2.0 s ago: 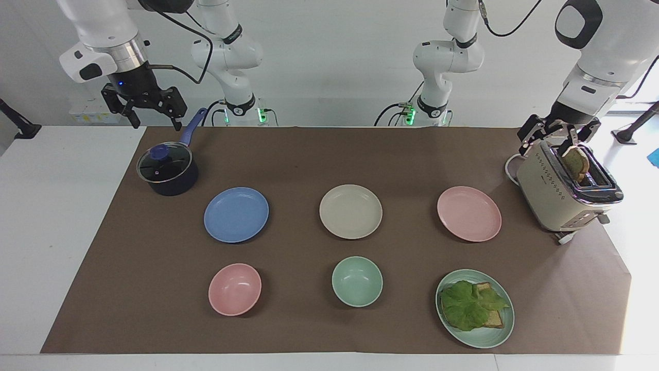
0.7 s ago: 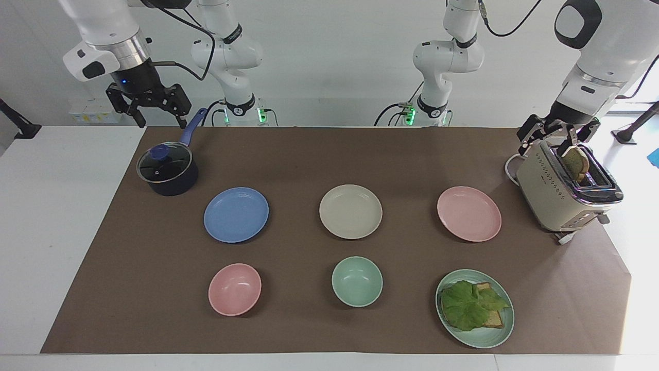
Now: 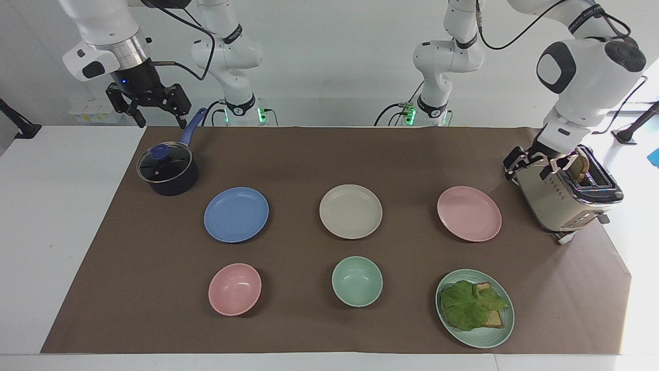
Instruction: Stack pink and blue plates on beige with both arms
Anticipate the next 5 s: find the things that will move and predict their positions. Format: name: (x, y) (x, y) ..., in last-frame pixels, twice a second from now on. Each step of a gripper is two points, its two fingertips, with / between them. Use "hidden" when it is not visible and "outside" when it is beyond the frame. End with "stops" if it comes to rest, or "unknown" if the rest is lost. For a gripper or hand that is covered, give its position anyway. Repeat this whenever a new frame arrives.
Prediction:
pink plate: (470, 213) (470, 213) (470, 213) (470, 213) (468, 213) (446, 207) (401, 200) (366, 199) (353, 208) stops
robot's left gripper: (510, 177)/(542, 176) (498, 205)/(527, 203) (487, 210)/(513, 207) (487, 207)/(502, 203) (494, 204)/(495, 204) (483, 192)/(485, 192) (428, 187)/(430, 187) (390, 185)/(391, 184) (383, 195)/(389, 193) (382, 198)/(406, 192) (434, 199)/(462, 197)

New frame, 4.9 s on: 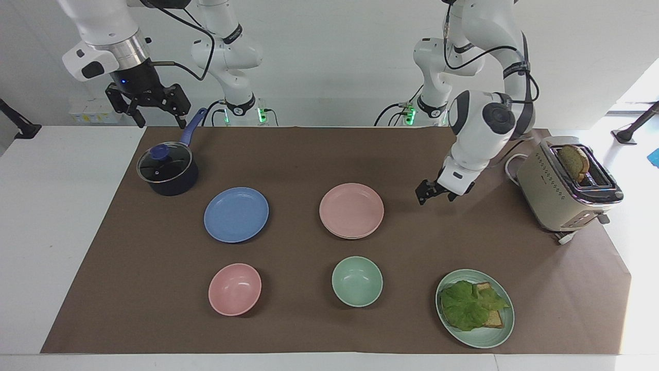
blue plate: (236, 214) (236, 214) (236, 214) (236, 214) (236, 214) (236, 214) (236, 214) (238, 221) (245, 217) (266, 207) (302, 201)
robot's left gripper: (423, 202)/(450, 199) (467, 172)/(499, 171) (504, 156)/(539, 156) stops
robot's right gripper: (144, 125)/(182, 126) (144, 125)/(182, 126) (142, 126)/(180, 127) (150, 159)/(187, 160) (177, 205)/(208, 206) (189, 216)/(217, 217) (193, 220)/(215, 222) (208, 222)/(211, 222) (215, 215)/(216, 215) (228, 202)/(229, 202) (269, 196)/(270, 196)

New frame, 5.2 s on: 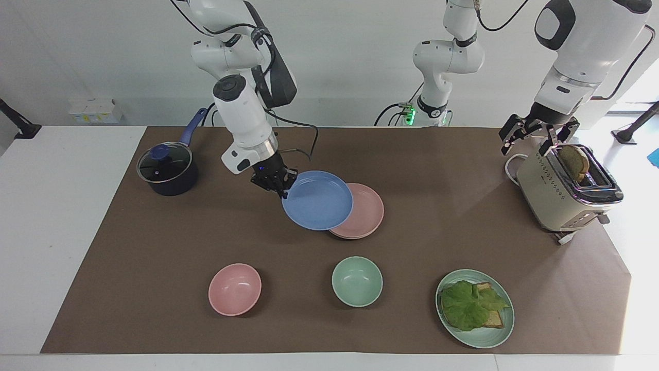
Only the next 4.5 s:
blue plate: (317, 200) (340, 203) (351, 207) stops
robot's right gripper: (281, 197)/(283, 196) (307, 202)/(308, 202) (319, 207)/(320, 207) (313, 208)/(328, 206) (283, 204)/(312, 203) (221, 198)/(251, 202) (167, 158)/(200, 164) (147, 128)/(183, 136) (151, 131)/(188, 137) (152, 130)/(190, 135)

